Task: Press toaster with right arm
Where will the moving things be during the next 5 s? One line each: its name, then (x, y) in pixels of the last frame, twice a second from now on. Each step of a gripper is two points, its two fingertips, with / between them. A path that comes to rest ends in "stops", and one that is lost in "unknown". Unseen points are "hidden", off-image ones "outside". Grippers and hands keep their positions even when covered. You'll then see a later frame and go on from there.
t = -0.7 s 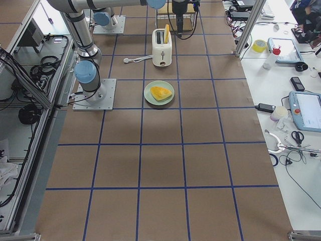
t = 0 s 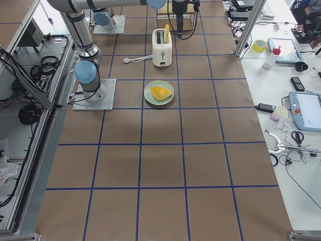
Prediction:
robot gripper: (180, 37)/(180, 36) (177, 39)/(177, 38) (174, 41)/(174, 40) (170, 46)/(170, 44) (166, 50)/(166, 48) (162, 53)/(162, 52) (162, 54)/(162, 53) (162, 55)/(162, 54) (162, 57)/(162, 56) stops

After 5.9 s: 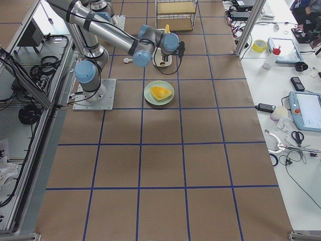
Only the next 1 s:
robot gripper: (165, 60)/(165, 58) (171, 47)/(171, 46) (175, 39)/(175, 37)

